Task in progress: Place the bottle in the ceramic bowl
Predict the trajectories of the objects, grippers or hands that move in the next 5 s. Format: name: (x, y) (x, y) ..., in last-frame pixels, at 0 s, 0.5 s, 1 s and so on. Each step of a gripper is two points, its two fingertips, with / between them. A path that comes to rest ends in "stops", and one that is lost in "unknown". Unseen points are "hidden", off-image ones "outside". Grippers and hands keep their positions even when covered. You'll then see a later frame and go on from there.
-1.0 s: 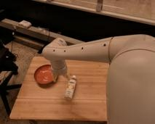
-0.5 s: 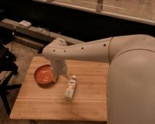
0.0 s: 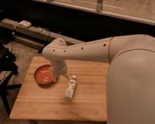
small white bottle with yellow label: (71, 88) (71, 88) (71, 88) (71, 88) (71, 88) (71, 88) (71, 88) (71, 88) (71, 88) (65, 83) (59, 77)
robot's right gripper: (55, 81)/(70, 80) (55, 81)/(70, 80) (55, 81)/(70, 80) (55, 81)/(70, 80) (55, 81)/(70, 80) (56, 87)/(70, 86) (59, 89)/(73, 88) (63, 88)/(77, 88) (65, 91)/(75, 91) (67, 87)/(71, 87) (60, 80)/(64, 79)

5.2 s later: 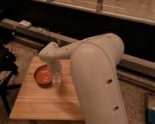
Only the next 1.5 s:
small white bottle with yellow label: (57, 75) (52, 73) (48, 72) (45, 71)
robot's right gripper: (57, 78)/(61, 77) (49, 73)/(54, 72) (45, 72)/(49, 71) (42, 76)/(52, 73)

